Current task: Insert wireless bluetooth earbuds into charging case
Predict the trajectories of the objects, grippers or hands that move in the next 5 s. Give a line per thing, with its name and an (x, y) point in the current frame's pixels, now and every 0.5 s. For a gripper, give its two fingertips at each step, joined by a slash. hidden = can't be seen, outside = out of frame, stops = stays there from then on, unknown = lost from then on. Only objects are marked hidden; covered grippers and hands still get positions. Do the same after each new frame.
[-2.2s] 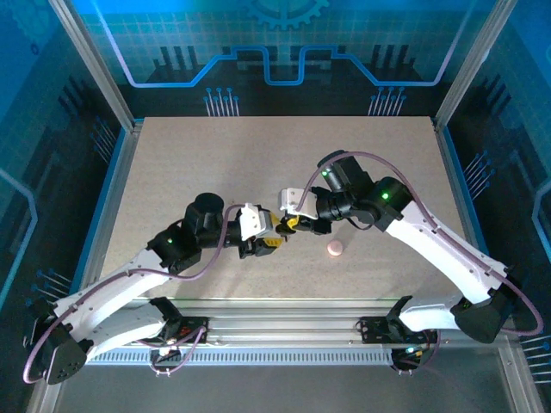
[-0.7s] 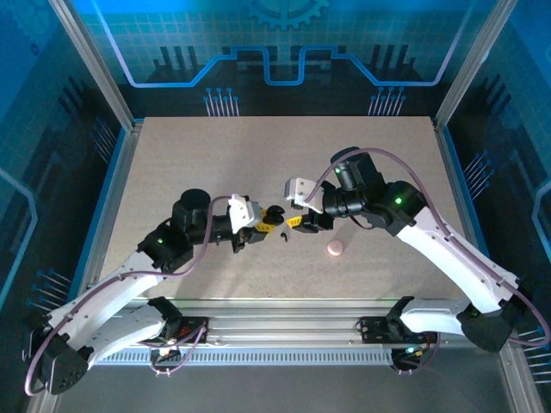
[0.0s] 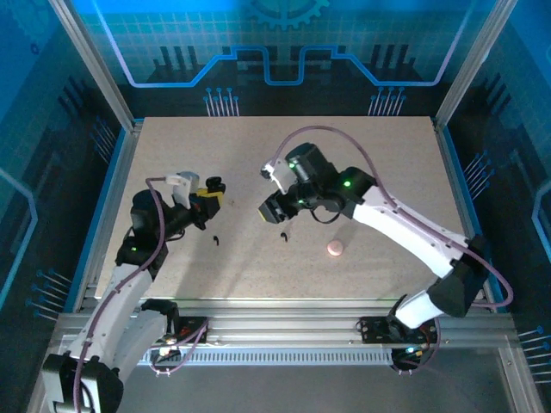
black earbud charging case: (215, 185) (177, 182) (167, 183) (165, 184) (165, 184) (165, 185) (165, 185) (171, 186) (200, 186) (231, 188) (257, 190)
robot's left gripper: (216, 192)/(219, 194) (176, 187)/(181, 186) (168, 189)/(172, 188) (168, 190)/(172, 188) (167, 190)/(171, 189) (167, 192)/(172, 190) (166, 192)/(171, 190) (168, 192)/(173, 191) (201, 194)/(205, 195) (246, 201)/(250, 203) (262, 196)/(266, 200)
robot's right gripper: (262, 206)/(274, 197) (221, 231)/(233, 225) (211, 231)/(221, 225) (212, 236)/(221, 231) (211, 233)/(218, 230) (213, 234)/(220, 230) (215, 234)/(221, 230) (230, 237)/(235, 234) (257, 218)/(262, 216) (284, 188)/(289, 188) (283, 173)/(288, 172)

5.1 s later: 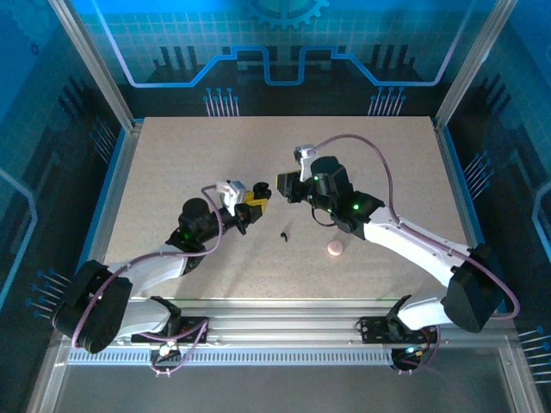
robot's right gripper: (280, 173)/(286, 172) (266, 169)/(271, 168) (258, 176)/(263, 174) (256, 175)/(261, 173) (257, 177)/(263, 174) (258, 178)/(263, 176) (256, 179)/(263, 176) (255, 180)/(264, 176) (255, 180)/(264, 176) (255, 180)/(267, 175) (257, 176)/(270, 170)

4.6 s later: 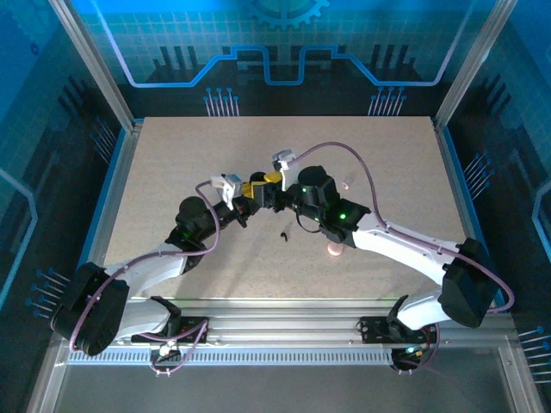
robot's left gripper: (260, 186)/(264, 189) (260, 186)/(263, 189) (259, 191)/(262, 194) (256, 194)/(260, 198) stops
robot's right gripper: (255, 180)/(267, 174) (258, 175)/(271, 168) (264, 170)/(275, 165) (257, 187)/(268, 185) (253, 187)/(264, 186) (249, 188)/(260, 187) (248, 190)/(258, 189) (252, 190)/(260, 190) (255, 188)/(266, 187) (250, 185)/(262, 185) (248, 189)/(259, 189)

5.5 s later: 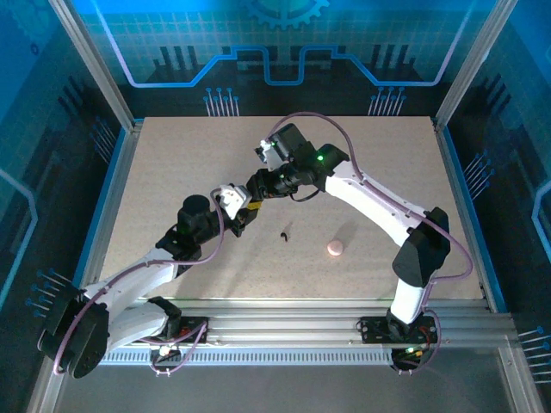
black earbud charging case: (256, 193) (257, 193) (258, 194) (259, 196) (264, 203) (257, 213) (250, 221) (244, 224) (233, 221) stops
black wireless earbud: hidden hidden hidden hidden (261, 207) (254, 217) (247, 225) (240, 228) (231, 226) stops
robot's left gripper: (255, 198)/(258, 202) (255, 199)/(259, 203) (256, 198)/(259, 202) (256, 198)/(259, 202) (263, 207)/(266, 212) (262, 211)/(264, 217) (251, 226)/(254, 231) (244, 227)/(247, 232) (233, 225)/(236, 229) stops
robot's right gripper: (250, 190)/(259, 190) (254, 191)/(262, 191) (264, 189)/(271, 189) (263, 184)/(273, 185) (284, 189)/(292, 184) (291, 206)/(299, 196) (292, 221)/(301, 215) (281, 225)/(290, 221) (280, 231)/(289, 227) stops

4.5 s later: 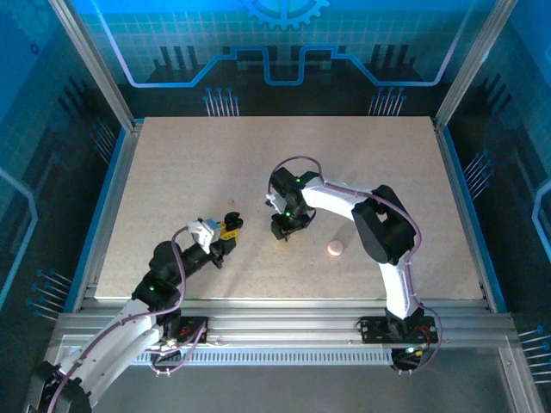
black earbud charging case: (233, 221) (236, 219) (239, 216) (244, 217) (248, 213) (247, 210) stops
black wireless earbud: (231, 226) (234, 223) (237, 220) (242, 220) (245, 217) (245, 214) stops
robot's left gripper: (232, 225)/(236, 229) (234, 226)/(238, 230) (237, 221)/(241, 224) (244, 221)/(247, 224) (247, 216)/(251, 220) (248, 212)/(251, 215) (248, 211)/(251, 214) (248, 210)/(251, 213) (247, 209)/(251, 213) (245, 212)/(249, 215) (241, 215)/(245, 218)
robot's right gripper: (279, 235)/(288, 231) (283, 234)/(288, 231) (288, 225)/(292, 224) (284, 208)/(288, 207) (269, 193)/(272, 190) (255, 195)/(258, 191) (252, 199)/(255, 194) (250, 202)/(253, 197) (250, 202)/(253, 198) (268, 196)/(271, 194) (293, 224)/(297, 222)

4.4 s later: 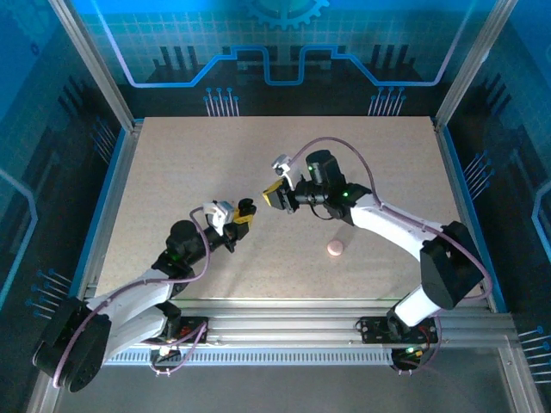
robot's left gripper: (247, 211)/(250, 215) (241, 214)/(245, 218) (241, 216)/(244, 220) (240, 216)/(244, 220) (239, 215)/(243, 219) (237, 214)/(241, 218) (236, 215)/(240, 218) (236, 215)/(240, 219) (236, 215)/(240, 219) (236, 217)/(240, 220) (242, 219)/(245, 223)
robot's right gripper: (266, 192)/(269, 189) (287, 217)/(290, 215) (302, 232)/(306, 230) (300, 239)/(304, 235) (298, 233)/(305, 226) (311, 230)/(311, 217) (303, 233)/(298, 221) (304, 241)/(299, 233) (306, 241)/(302, 236) (304, 239)/(303, 236) (290, 219)/(290, 216)

